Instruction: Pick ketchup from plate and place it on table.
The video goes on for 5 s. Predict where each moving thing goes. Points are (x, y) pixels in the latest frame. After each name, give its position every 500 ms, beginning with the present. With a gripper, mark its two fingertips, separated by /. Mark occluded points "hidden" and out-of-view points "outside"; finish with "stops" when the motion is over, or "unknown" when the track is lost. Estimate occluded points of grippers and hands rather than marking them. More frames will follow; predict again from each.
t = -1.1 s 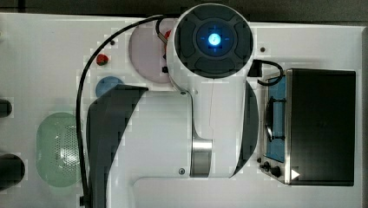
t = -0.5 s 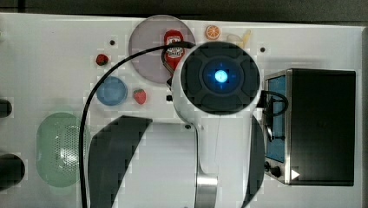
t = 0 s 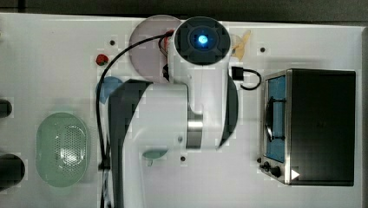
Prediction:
red ketchup bottle: (175, 58) (175, 58) hidden hidden (175, 58) (173, 58) (173, 59) (172, 68) hidden hidden hidden
gripper: (201, 105)/(176, 82) (194, 95)/(171, 76) (191, 77)/(166, 67) (191, 72)/(167, 67) (192, 57)/(168, 55) (187, 49)/(167, 47) (185, 48)/(168, 46) (186, 62)/(167, 59) (205, 69)/(181, 64) (214, 102)/(193, 96) (203, 126)/(186, 120)

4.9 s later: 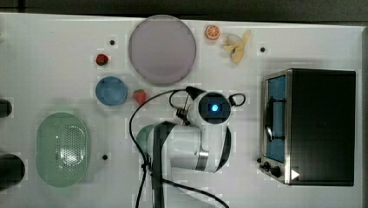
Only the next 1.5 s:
gripper: (205, 123)/(188, 118) (202, 126)/(186, 121) (206, 114)/(182, 106) (209, 110)/(183, 92)

